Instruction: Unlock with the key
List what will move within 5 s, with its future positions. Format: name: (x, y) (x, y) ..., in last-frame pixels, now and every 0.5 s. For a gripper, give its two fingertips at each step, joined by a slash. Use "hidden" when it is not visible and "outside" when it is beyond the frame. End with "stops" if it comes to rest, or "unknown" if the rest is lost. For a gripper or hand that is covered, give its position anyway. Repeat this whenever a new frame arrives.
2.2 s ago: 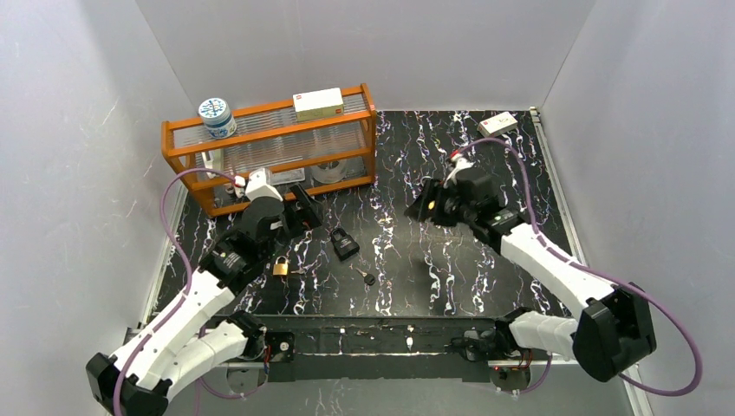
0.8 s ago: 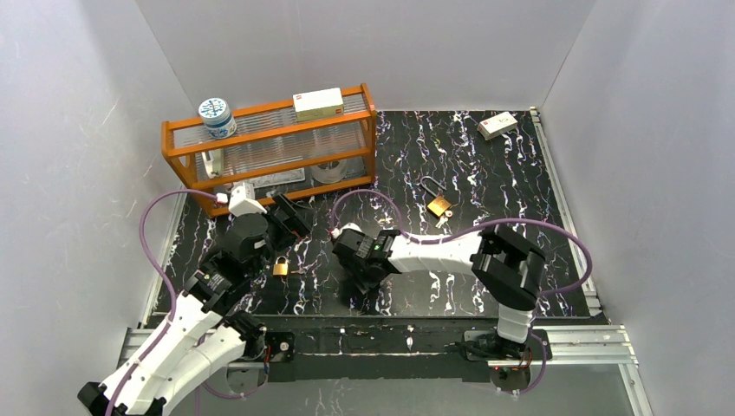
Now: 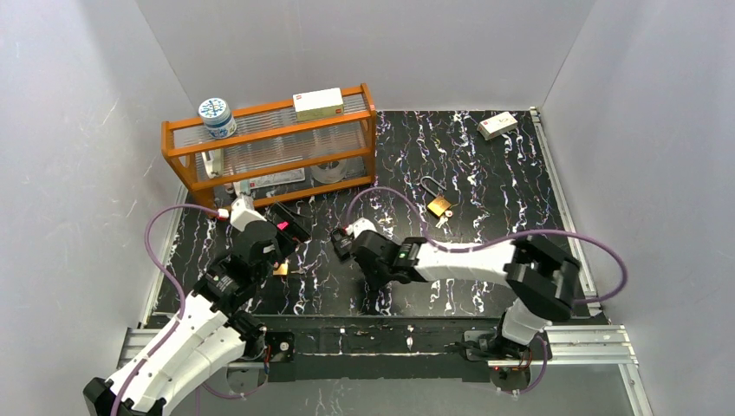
black-headed key: hidden hidden hidden hidden (358, 239) (373, 217) (384, 191) (384, 185) (383, 186) (384, 186) (393, 195)
robot's left gripper: (292, 236)/(312, 217) (338, 235)/(353, 222) (353, 235)/(359, 230) (356, 235)/(359, 233) (358, 234)/(358, 234) (370, 206)/(370, 206) (381, 169)/(381, 169) (380, 169)/(380, 169) (379, 170)/(379, 170) (372, 172)/(378, 169) (328, 207)/(353, 190)
robot's right gripper: (371, 278)/(379, 272) (360, 256)/(368, 251) (359, 255)/(368, 251) (358, 255)/(367, 250) (356, 252)/(369, 246) (382, 205)/(398, 204) (397, 190)/(394, 186) (392, 189)/(388, 185) (381, 191)/(379, 189) (380, 188)/(380, 187) (393, 204)/(393, 204)

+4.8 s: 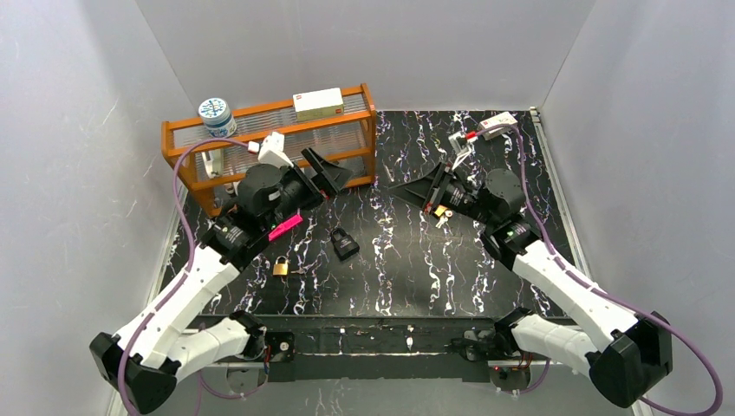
black padlock: (343, 244) (343, 244) (343, 244) (344, 239) (337, 235) (351, 235) (361, 236) stops
black-headed key: (389, 190) (400, 208) (411, 226) (416, 233) (415, 235) (407, 238) (401, 240) (401, 240) (399, 242) (395, 247) (382, 258)
robot's left gripper: (332, 185)/(354, 170) (328, 247)/(354, 230) (340, 251)/(361, 240) (339, 245)/(355, 242) (317, 239)/(333, 238) (340, 241)/(358, 238) (356, 238)/(374, 232) (359, 238)/(376, 232) stops
robot's right gripper: (389, 189)/(389, 189) (408, 230)/(408, 230) (413, 229)/(414, 229) (418, 234)/(419, 234) (418, 237)/(418, 237) (406, 245)/(406, 245) (402, 248)/(402, 247) (402, 248)/(402, 248) (401, 249)/(401, 249) (395, 250)/(395, 250) (382, 263)/(382, 263)

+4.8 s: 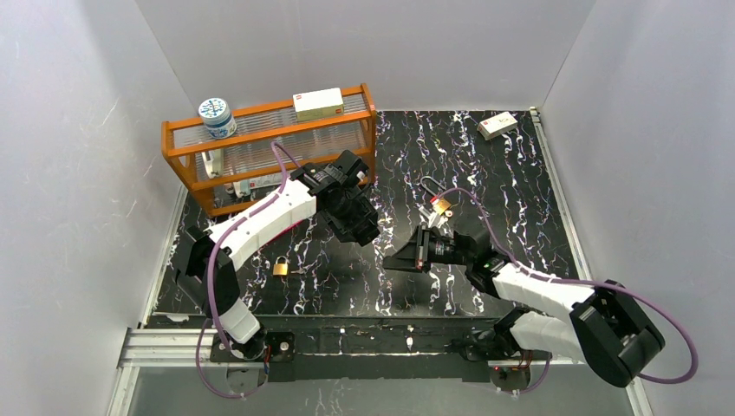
black-headed key: (385, 260) (377, 254) (374, 253) (376, 254) (375, 253) (375, 251) (375, 247) (369, 241) (364, 238) (364, 233) (370, 228)
robot's left gripper: (363, 238)/(377, 226) (362, 242)/(376, 229) (362, 242)/(376, 230) (363, 242)/(376, 229) (363, 242)/(377, 229) (364, 240)/(377, 227) (365, 238)/(379, 225) (361, 235)/(373, 222) (358, 234)/(369, 220) (359, 233)/(371, 219) (357, 222)/(368, 209)
robot's right gripper: (384, 263)/(384, 264) (378, 257)/(378, 257) (376, 256)/(376, 256) (376, 258)/(376, 258) (375, 256)/(375, 256) (377, 253)/(377, 254) (377, 251)/(377, 251) (366, 240)/(366, 240) (361, 236)/(361, 236) (365, 232)/(371, 238) (371, 223)/(379, 228)

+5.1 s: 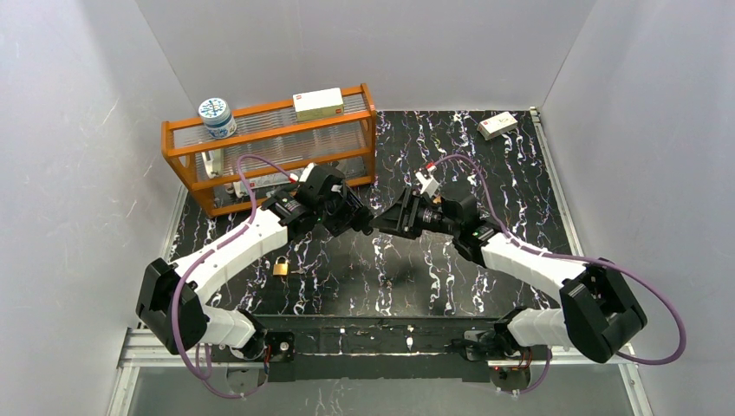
black padlock: (361, 219) (361, 215) (365, 206) (372, 191) (370, 193) (373, 200) (376, 207) (377, 212) (377, 214) (372, 212) (370, 214)
black-headed key: (372, 226) (370, 224) (373, 216) (379, 205) (372, 214) (371, 222) (369, 231) stops
robot's left gripper: (358, 221)/(369, 207) (361, 218)/(372, 205) (367, 212)/(376, 198) (377, 193)/(382, 181) (371, 197)/(381, 191) (376, 203)/(381, 213) (381, 214)/(383, 224) (379, 222)/(380, 232) (380, 219)/(382, 227) (376, 215)/(382, 220) (363, 215)/(377, 213)
robot's right gripper: (370, 222)/(379, 228) (368, 224)/(370, 225) (372, 219)/(372, 219) (378, 202)/(377, 206) (391, 209)/(401, 204) (384, 191)/(393, 182) (382, 193)/(387, 183) (388, 203)/(392, 200) (375, 191)/(378, 189) (385, 199)/(396, 194) (409, 199)/(428, 205)

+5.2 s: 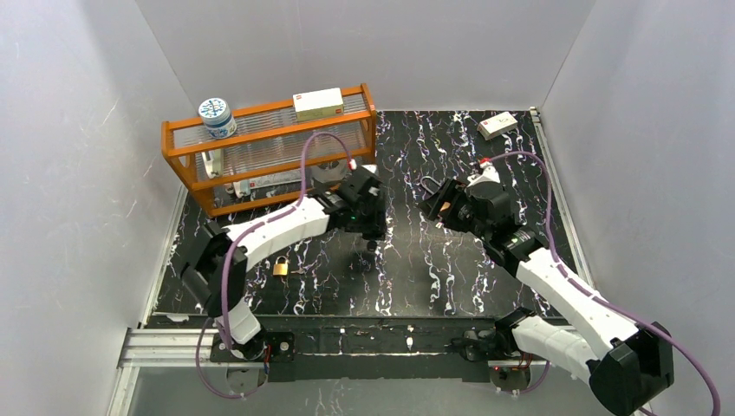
black padlock: (373, 225) (395, 240) (399, 237) (399, 237) (399, 237) (399, 237) (399, 237) (399, 237) (399, 237) (399, 237) hidden
black-headed key: (371, 245) (394, 256) stops
robot's left gripper: (371, 229)/(386, 228) (392, 241)/(408, 240) (397, 238)/(412, 238) (384, 229)/(415, 229) (318, 225)/(353, 220) (270, 248)/(302, 236) (240, 230)/(273, 210) (235, 228)/(268, 207) (235, 227)/(268, 206) (239, 226)/(272, 205) (270, 215)/(303, 199)
robot's right gripper: (419, 204)/(440, 212) (433, 208)/(455, 219) (435, 210)/(456, 220) (435, 209)/(457, 221) (422, 218)/(443, 228) (359, 244)/(374, 246) (310, 267)/(324, 263) (300, 270)/(309, 267) (302, 271)/(305, 269) (309, 269)/(309, 269) (328, 229)/(328, 229)

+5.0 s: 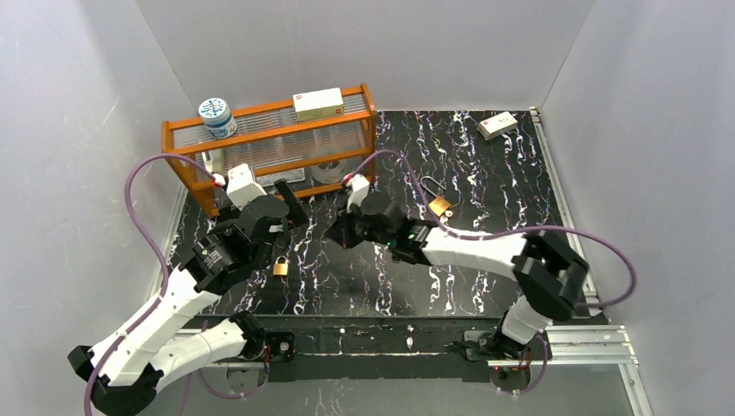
robot's left gripper: (268, 216)/(301, 199) (326, 216)/(349, 194) (381, 210)/(384, 183) (381, 220)/(375, 193) (379, 209)/(376, 200) (377, 203)/(377, 203) (374, 178)/(374, 178) (379, 185)/(379, 185) (377, 187)/(377, 187) stops
robot's right gripper: (326, 233)/(326, 233) (368, 192)/(368, 192) (379, 199)/(379, 199) (377, 203)/(377, 203) (376, 204)/(376, 204) (379, 207)/(379, 207) (370, 212)/(385, 204) (372, 200)/(378, 189) (372, 206)/(372, 200) (371, 212)/(371, 201) (373, 206)/(372, 196)

